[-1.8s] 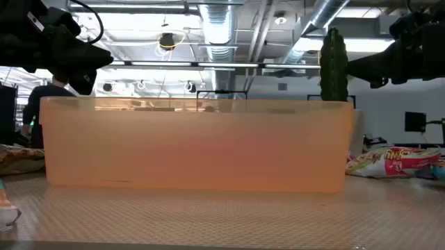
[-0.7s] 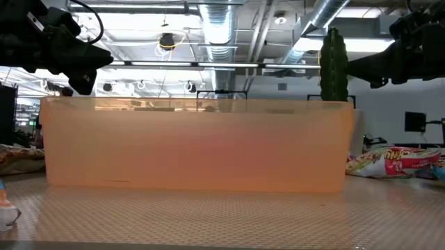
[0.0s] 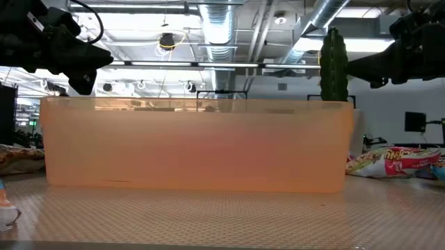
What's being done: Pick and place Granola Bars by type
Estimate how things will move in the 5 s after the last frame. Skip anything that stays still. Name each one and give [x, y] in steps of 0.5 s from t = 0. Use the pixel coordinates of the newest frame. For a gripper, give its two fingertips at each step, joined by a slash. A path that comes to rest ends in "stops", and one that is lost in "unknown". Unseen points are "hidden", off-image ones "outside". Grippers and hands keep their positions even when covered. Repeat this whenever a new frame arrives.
robot's left gripper: [111, 60]/[109, 57] [111, 60]/[109, 57] [107, 56]/[105, 51] [116, 58]/[115, 55] [146, 37]/[147, 35] [172, 37]/[173, 35] [135, 74]/[137, 74] [77, 92]/[81, 93] [74, 108]/[86, 110] [80, 138]/[92, 138] [83, 151]/[95, 152]

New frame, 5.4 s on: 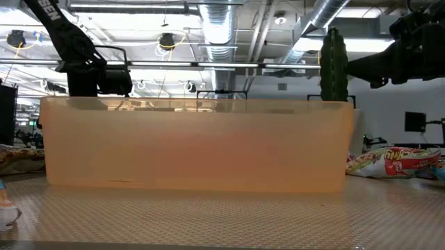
purple-wrapped granola bar: hidden hidden hidden hidden [141, 65] [155, 66] [182, 70] [195, 81] hidden hidden hidden
robot's left gripper: [85, 154]/[96, 154] [88, 154]/[94, 154] [99, 152]/[104, 152] [117, 127]/[121, 126] [141, 74]/[144, 72] [152, 69]/[155, 67] [181, 72]/[184, 71] [194, 83]/[197, 82] [190, 106]/[193, 105] [187, 126]/[191, 125] [184, 127]/[187, 126]

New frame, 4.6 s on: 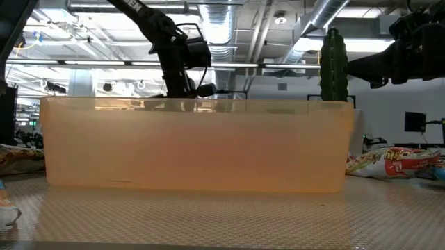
robot's left gripper: [186, 126]/[190, 125] [184, 127]/[188, 126] [183, 126]/[194, 124] [195, 116]/[205, 113] [213, 65]/[220, 60] [183, 23]/[181, 15] outside outside [12, 52]/[21, 42] [35, 116]/[54, 110] [33, 130]/[52, 127]

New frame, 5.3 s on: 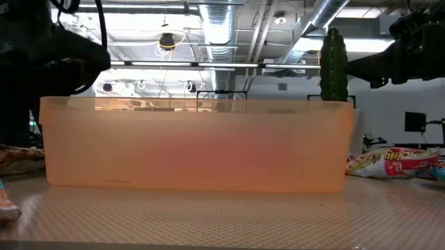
brown-wrapped granola bar: [21, 160] [20, 160] [20, 160] [19, 161] [16, 161] [32, 147] hidden [115, 75] [121, 50] [137, 52] [179, 62]
robot's left gripper: [25, 146]/[51, 140] [13, 159]/[45, 152] [13, 170]/[44, 164] [20, 169]/[32, 168] [33, 168]/[37, 167] [67, 156]/[72, 154] [106, 118]/[110, 116] [123, 78]/[125, 76] [128, 54]/[129, 52] [143, 55]/[145, 53] [181, 62]/[183, 61]

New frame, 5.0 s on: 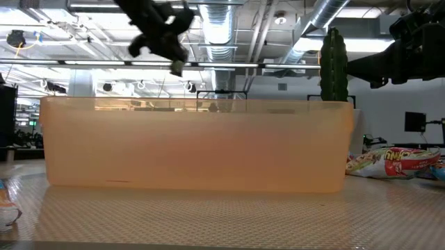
brown-wrapped granola bar: [179, 62] [209, 84] hidden hidden hidden hidden hidden hidden hidden hidden hidden
robot's left gripper: [181, 62]/[183, 61] [211, 82]/[213, 82] [211, 113]/[213, 112] [207, 120]/[209, 120] [205, 121]/[209, 120] [204, 121]/[210, 120] [210, 103]/[216, 102] [212, 68]/[217, 65] [164, 68]/[168, 62] [97, 101]/[101, 92] [66, 113]/[71, 106]

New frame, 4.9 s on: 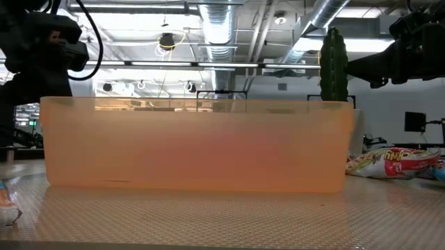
red and blue granola bar: hidden hidden hidden hidden hidden hidden hidden hidden hidden [22, 135] [42, 132]
robot's left gripper: [68, 113]/[72, 105] [54, 113]/[58, 105] [11, 100]/[13, 90] outside outside outside outside outside outside outside [91, 115]/[96, 111]

